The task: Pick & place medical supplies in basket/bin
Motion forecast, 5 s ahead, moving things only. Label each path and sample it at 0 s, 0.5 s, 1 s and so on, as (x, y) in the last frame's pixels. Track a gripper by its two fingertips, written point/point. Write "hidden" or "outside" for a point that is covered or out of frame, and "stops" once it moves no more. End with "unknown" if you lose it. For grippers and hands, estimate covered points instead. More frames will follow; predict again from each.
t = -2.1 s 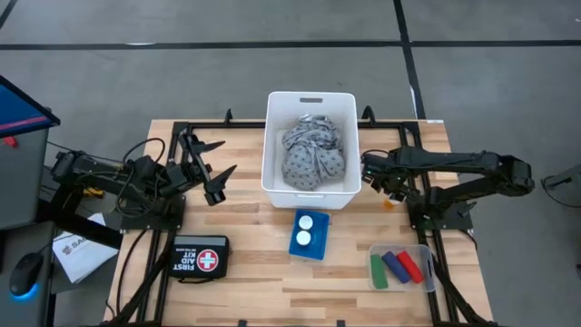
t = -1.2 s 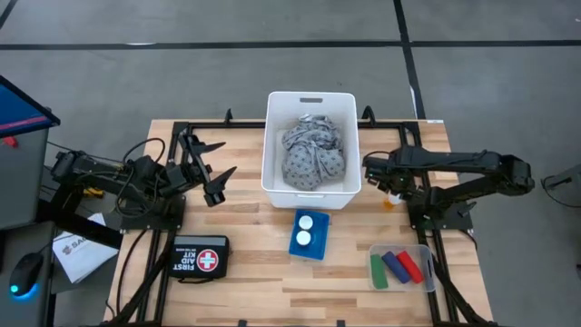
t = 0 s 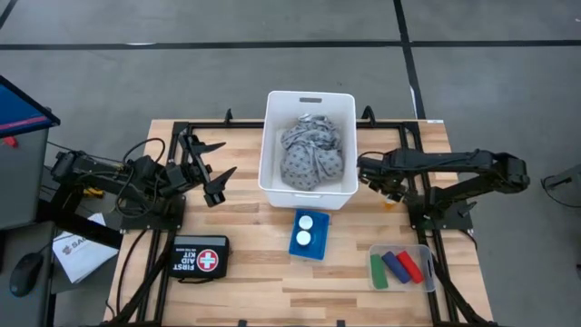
robot's right gripper: (378, 192)/(388, 197) (373, 187)/(383, 193) (372, 197)/(382, 196) (385, 214)/(395, 206) (386, 221)/(399, 206) (390, 219)/(401, 202) (392, 218)/(400, 199) (390, 219)/(395, 200) (389, 225)/(393, 205) (390, 223)/(392, 206) (387, 221)/(388, 205)

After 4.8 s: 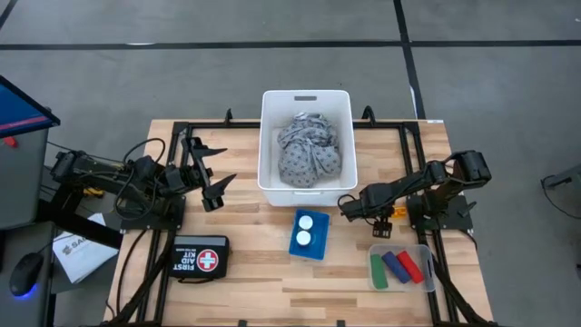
orange pill bottle with white cap: (395, 212) (395, 212) (394, 213) (388, 215) (367, 221) (347, 228) (329, 232) (320, 226) (317, 227) (318, 233) (316, 233)
robot's right gripper: (386, 222)/(387, 205) (387, 220)/(389, 204) (389, 218)/(390, 205) (386, 217)/(387, 206) (385, 220)/(387, 208) (362, 237)/(366, 225) (323, 234)/(329, 222) (317, 231)/(323, 221) (312, 232)/(318, 221) stops

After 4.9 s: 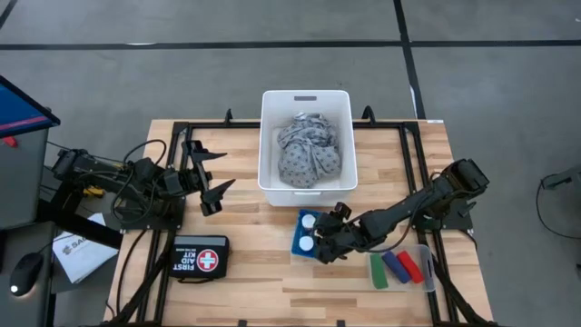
robot's left gripper: (227, 154)/(235, 178) (227, 154)/(235, 178) (227, 154)/(235, 178) (227, 154)/(235, 178) (227, 154)/(235, 178) (227, 154)/(235, 178) (228, 135)/(239, 150) (233, 150)/(234, 150) (253, 147)/(253, 147) (265, 148)/(265, 148) (266, 144)/(266, 144)
robot's right gripper: (312, 235)/(318, 222) (319, 232)/(326, 221) (331, 231)/(332, 230) (336, 227)/(336, 227) (334, 223)/(334, 223) (336, 219)/(336, 219) (341, 228)/(341, 228) (340, 232)/(340, 232) (340, 240)/(340, 240) stops

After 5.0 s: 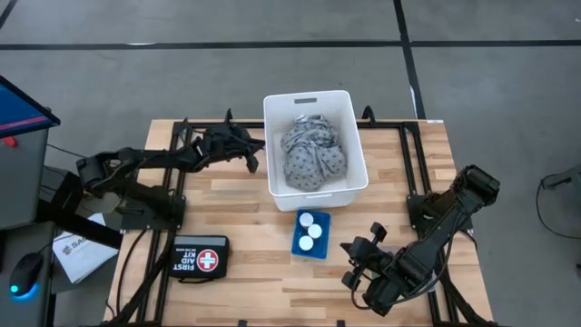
robot's left gripper: (266, 144)/(266, 144) (271, 133)/(271, 133) (275, 125)/(275, 125) (251, 147)/(251, 147) (237, 181)/(237, 181) (242, 196)/(242, 196) (229, 197)/(229, 197) (230, 197)/(230, 197) (233, 193)/(233, 193) stops
robot's right gripper: (340, 244)/(341, 244) (340, 244)/(340, 244) (343, 247)/(343, 247) (351, 247)/(351, 247) (347, 250)/(347, 250) (345, 251)/(345, 251) (344, 253)/(344, 253) (338, 246)/(338, 246) (304, 245)/(304, 244) (291, 259)/(291, 259) (322, 244)/(322, 244)

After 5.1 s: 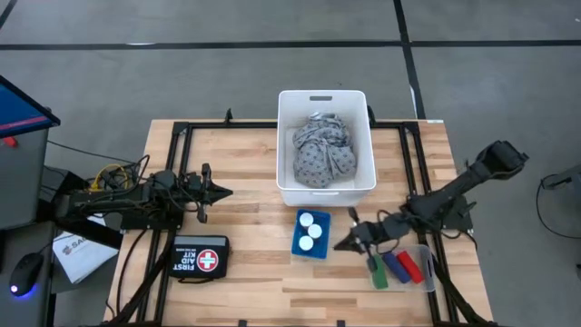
robot's right gripper: (331, 247)/(331, 247) (352, 231)/(352, 231) (355, 217)/(355, 217) (361, 223)/(361, 223) (365, 216)/(365, 216) (362, 206)/(362, 206) (362, 201)/(362, 201) stops

